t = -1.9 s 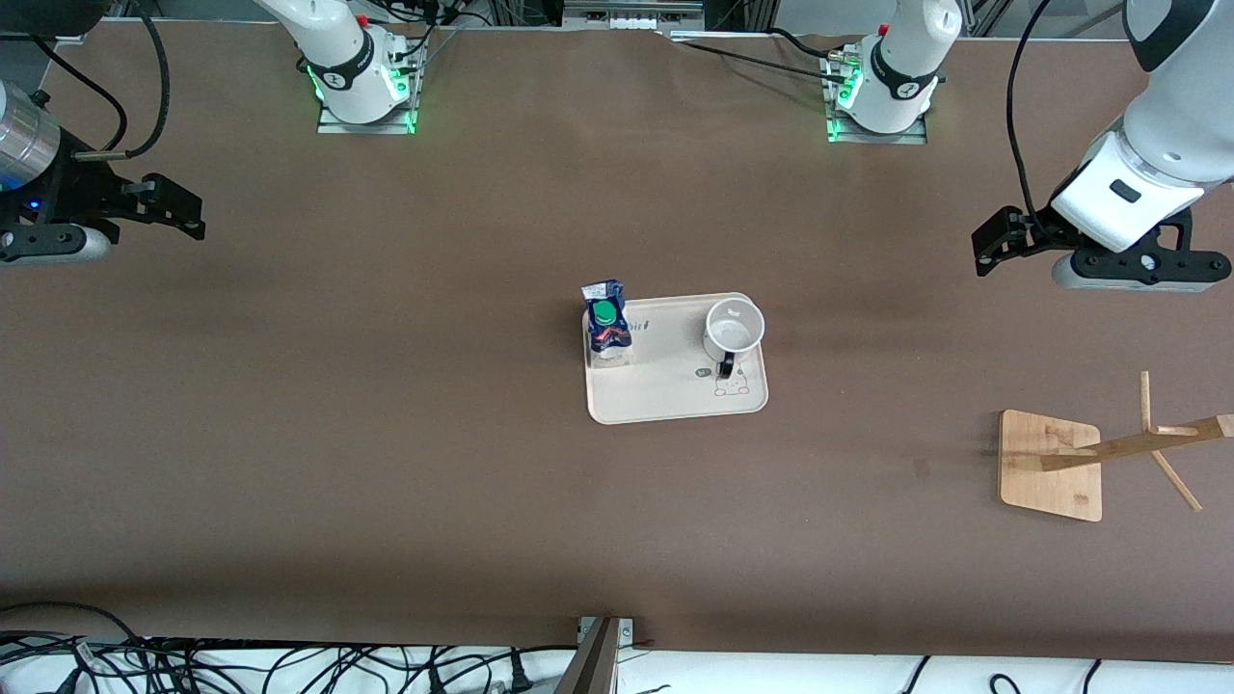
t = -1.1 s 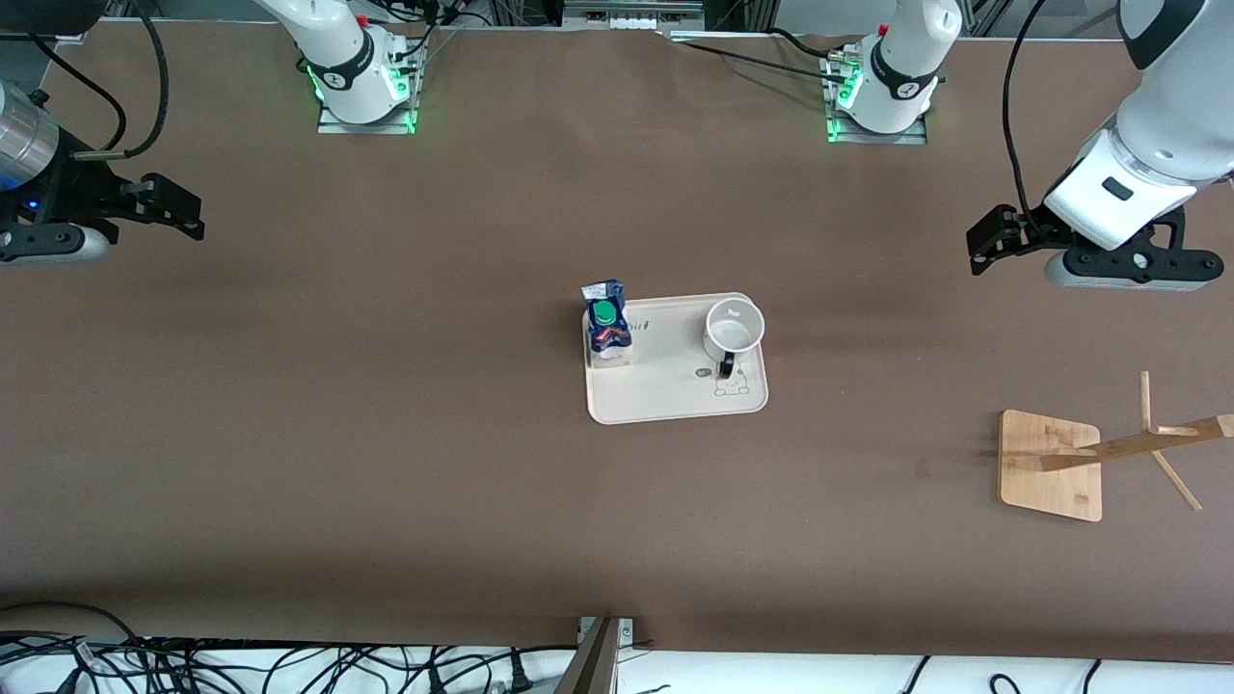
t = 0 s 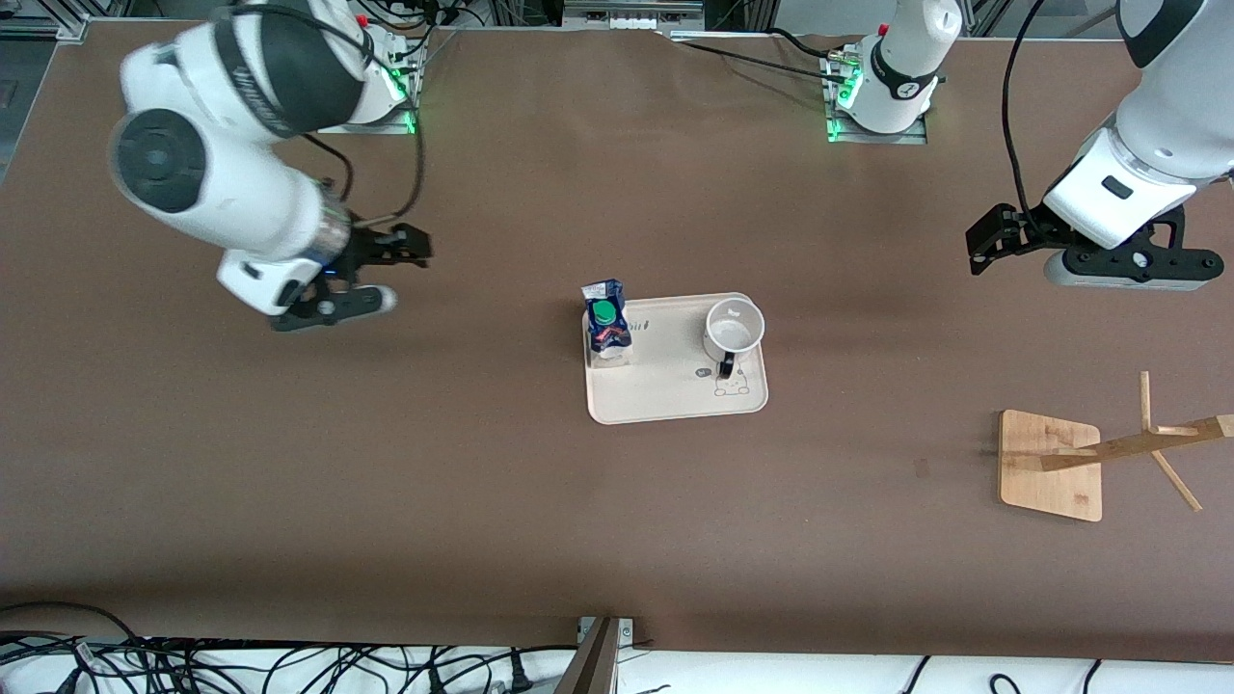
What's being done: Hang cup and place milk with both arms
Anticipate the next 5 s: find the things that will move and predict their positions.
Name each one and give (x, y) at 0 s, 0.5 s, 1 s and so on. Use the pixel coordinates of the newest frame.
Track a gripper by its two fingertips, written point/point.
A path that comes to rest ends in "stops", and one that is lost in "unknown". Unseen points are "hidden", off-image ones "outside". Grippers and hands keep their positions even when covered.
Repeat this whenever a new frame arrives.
blue and white milk carton: (607, 322) (607, 322) (607, 322) (607, 322) (579, 325) (475, 338) (370, 351) (327, 350) (322, 344) stops
white smiley mug: (733, 332) (733, 332) (733, 332) (733, 332) (733, 332) (733, 332) (733, 332) (733, 332) (733, 332) (739, 336) (841, 365)
robot's left gripper: (976, 268)/(1055, 271) (977, 268)/(1056, 271) (980, 269)/(1059, 272) (973, 271)/(1051, 275) (955, 249)/(1030, 253) (868, 293)/(938, 301) (689, 349)/(747, 346) (691, 338)/(746, 332) (690, 329)/(719, 324) (709, 341)/(712, 341) (777, 365)/(781, 364)
robot's right gripper: (354, 275)/(418, 262) (525, 283)/(587, 275) (570, 298)/(627, 293) (581, 305)/(627, 302) (590, 308)/(618, 306) (516, 308)/(549, 306) (346, 334)/(380, 330) (280, 335)/(312, 330) (284, 334)/(321, 330) (264, 343)/(321, 336) (235, 327)/(297, 316)

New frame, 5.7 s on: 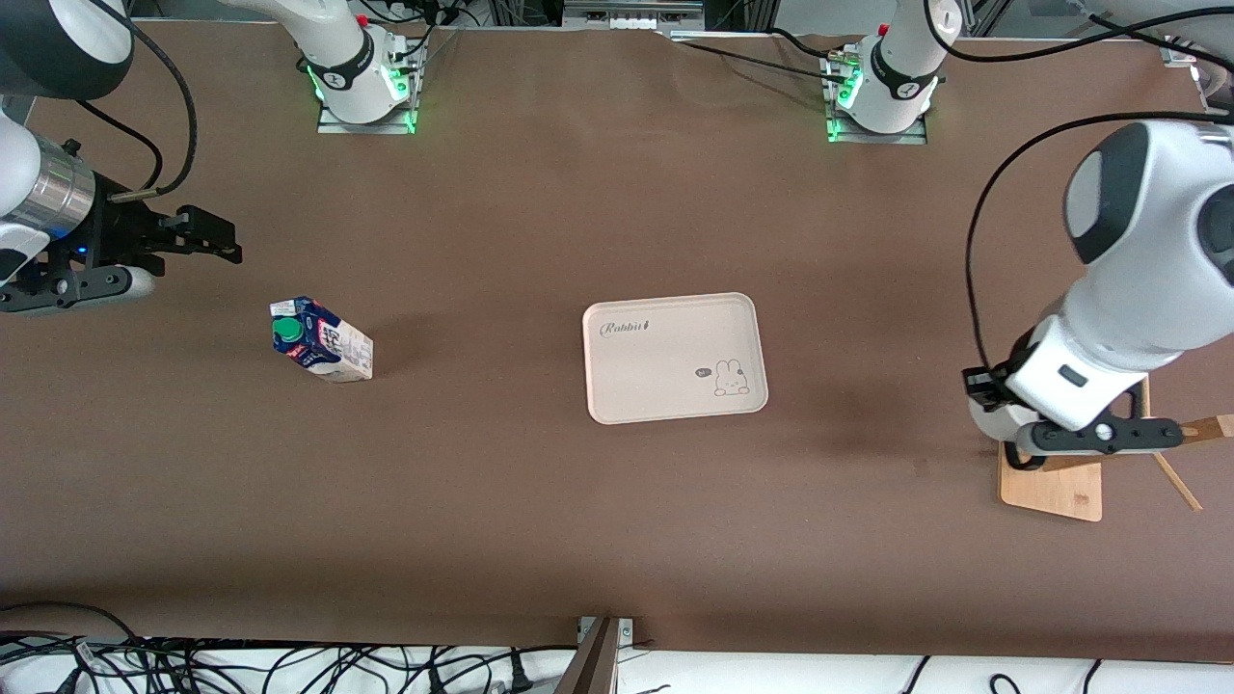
white smiley mug: (1006, 411) (1101, 401) (1156, 386) (1140, 456) (1126, 421) (1127, 426) stops
robot's left gripper: (985, 405)/(990, 405) (1084, 395)/(1089, 395) (1131, 382)/(1136, 382) (1129, 380)/(1154, 380) (1048, 377)/(1120, 385) (976, 346)/(1052, 365) (1031, 323)/(1115, 337) (1008, 280)/(1087, 291) (1005, 274)/(1086, 286) (1006, 274)/(1086, 286) (997, 320)/(1076, 333)
robot's right gripper: (165, 267)/(235, 256) (155, 266)/(224, 254) (144, 240)/(216, 228) (132, 240)/(208, 229) (116, 240)/(194, 230) stops

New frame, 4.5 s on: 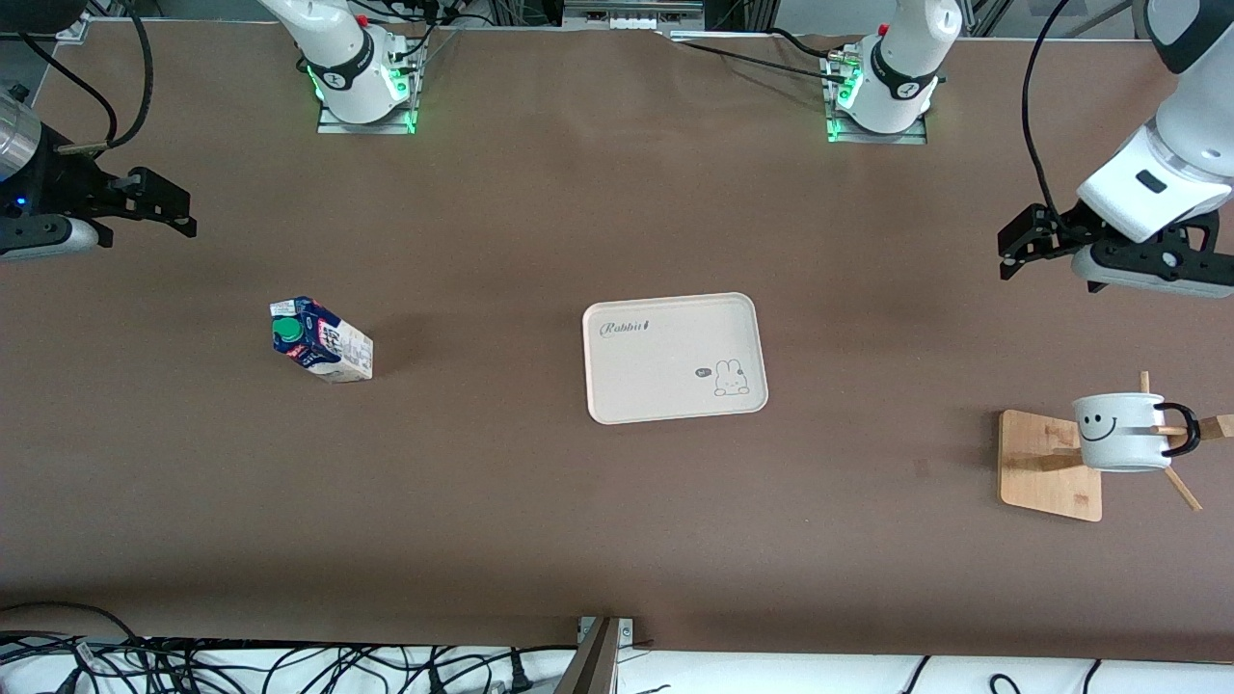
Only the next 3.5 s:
robot's left gripper: (1006, 275)/(1086, 288) (997, 321)/(1076, 333) stops

